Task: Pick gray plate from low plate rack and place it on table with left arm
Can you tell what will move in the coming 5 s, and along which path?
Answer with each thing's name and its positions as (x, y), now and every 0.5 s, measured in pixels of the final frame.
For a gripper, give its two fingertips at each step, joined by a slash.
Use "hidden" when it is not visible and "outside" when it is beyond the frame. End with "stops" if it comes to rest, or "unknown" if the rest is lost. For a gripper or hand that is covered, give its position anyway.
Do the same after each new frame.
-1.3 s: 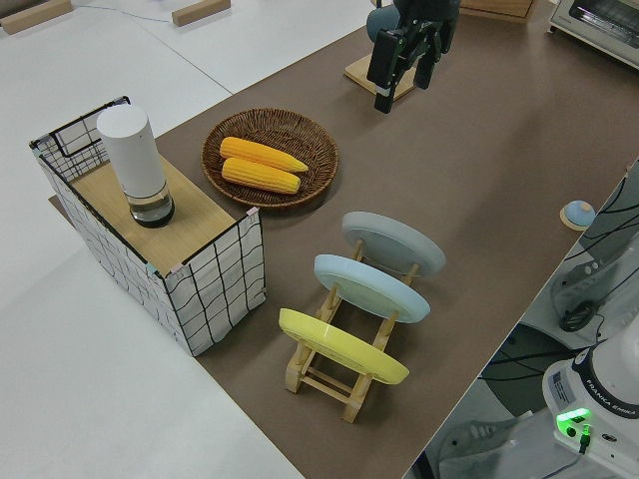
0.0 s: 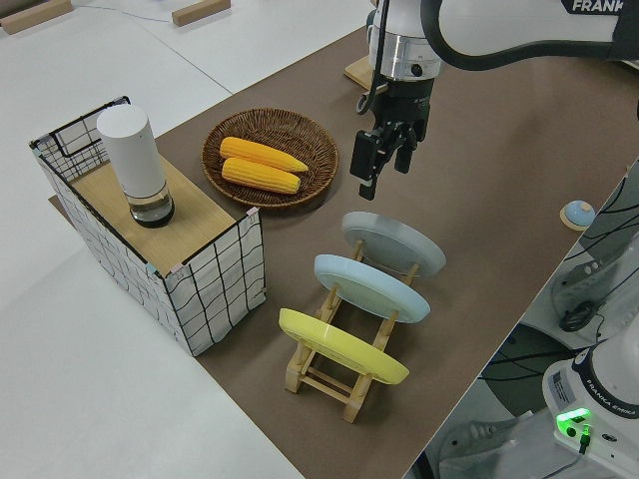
gray plate: (393, 244) (393, 244) (393, 244) (396, 242) (398, 239) (419, 206) (444, 169) (466, 139) (477, 137) (488, 135) (478, 164)
black robot gripper: (366, 197)/(401, 171) (364, 223)/(395, 199) (362, 249)/(389, 228) (372, 242)/(388, 228) (381, 235)/(387, 228) (404, 201)/(409, 193) (429, 162)/(435, 152) (451, 131)/(457, 120) (460, 133)/(465, 123) (468, 135)/(474, 126) (454, 168)/(459, 159)

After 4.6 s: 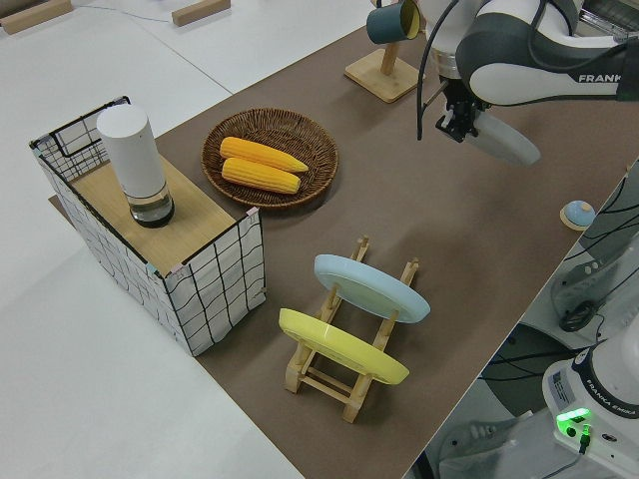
gray plate: (490, 135) (475, 171) (466, 188) (457, 199) (451, 207) (446, 210) (442, 214) stops
black robot gripper: (470, 136)/(475, 127) (450, 176)/(455, 167) (440, 193)/(448, 182) (432, 205)/(443, 191) (424, 201)/(442, 181) (415, 174)/(446, 146) (406, 146)/(449, 110) (396, 91)/(440, 59) (396, 72)/(439, 43) (397, 61)/(439, 36) (392, 58)/(434, 34)

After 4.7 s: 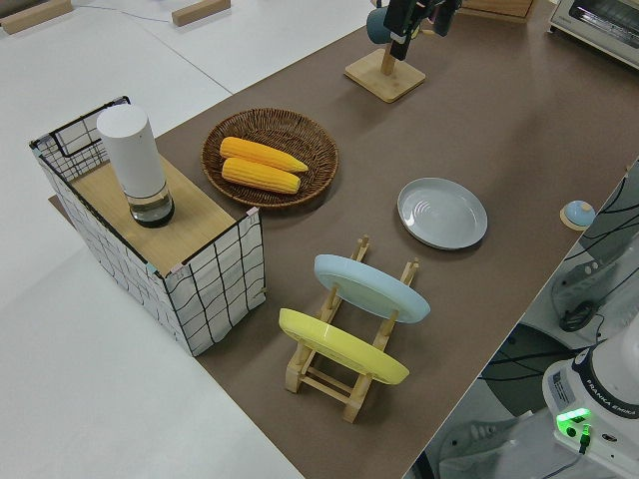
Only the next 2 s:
black robot gripper: (397, 58)/(439, 34) (389, 58)/(432, 34) (381, 59)/(424, 35) (377, 59)/(422, 37) (373, 60)/(420, 40)

